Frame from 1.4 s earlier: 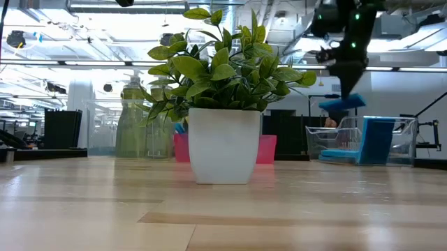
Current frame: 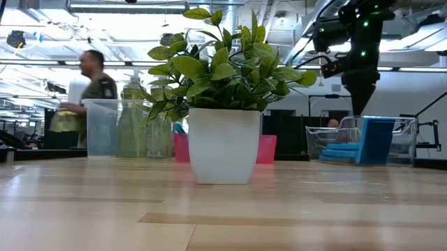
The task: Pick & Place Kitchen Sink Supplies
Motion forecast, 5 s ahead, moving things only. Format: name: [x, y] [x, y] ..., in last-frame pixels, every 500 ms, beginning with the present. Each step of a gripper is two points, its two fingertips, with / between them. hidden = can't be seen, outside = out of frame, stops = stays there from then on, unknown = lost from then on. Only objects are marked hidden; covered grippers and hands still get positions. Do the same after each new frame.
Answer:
robot's left gripper: outside outside outside [98, 10]/[98, 10] stops
robot's right gripper: [357, 111]/[358, 107] [328, 73]/[323, 79] outside outside/[376, 10] [398, 60]/[376, 77] stops

